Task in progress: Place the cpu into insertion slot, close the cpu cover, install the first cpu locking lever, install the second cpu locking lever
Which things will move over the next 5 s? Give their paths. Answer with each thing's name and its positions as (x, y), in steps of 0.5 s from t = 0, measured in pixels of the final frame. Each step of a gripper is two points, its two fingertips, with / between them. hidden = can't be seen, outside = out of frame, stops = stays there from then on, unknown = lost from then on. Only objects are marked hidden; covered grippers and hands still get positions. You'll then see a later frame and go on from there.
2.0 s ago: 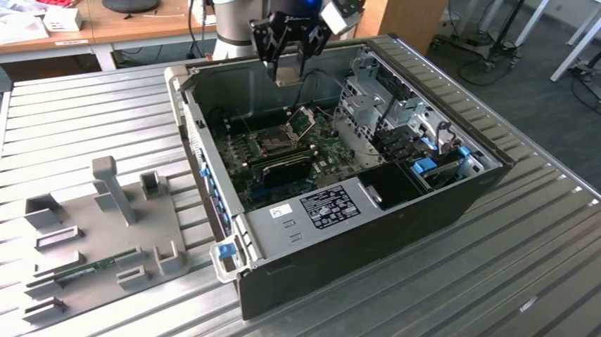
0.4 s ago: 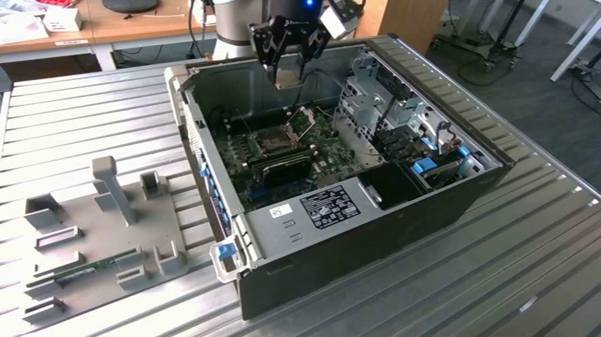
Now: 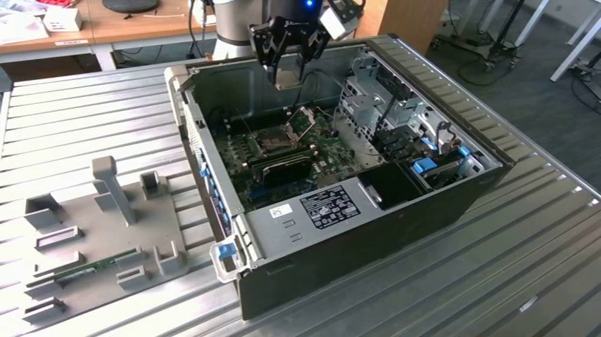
square silver CPU: (287, 80) (287, 80) (287, 82) (286, 84) (286, 88) (285, 91) (284, 93) stops
gripper: (295, 79)/(273, 83) (295, 79)/(273, 83) (295, 81)/(273, 85) (295, 85)/(273, 89) (295, 88)/(273, 92) (294, 90)/(273, 95) (293, 92)/(272, 96) stops

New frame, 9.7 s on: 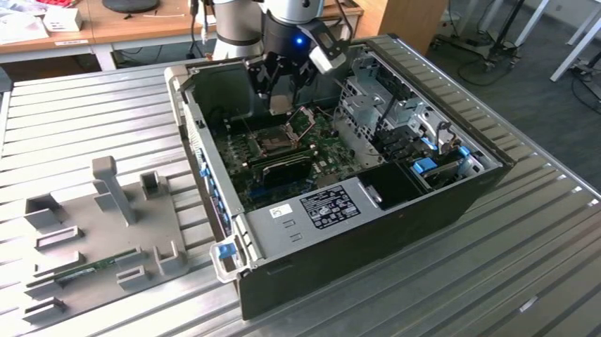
square silver CPU: (281, 105) (280, 107) (278, 111) (278, 113) (278, 114) (278, 116) stops
gripper: (289, 103)/(269, 107) (288, 106)/(268, 110) (287, 109)/(267, 114) (287, 110)/(267, 115) (287, 112)/(267, 116) (287, 115)/(267, 119) stops

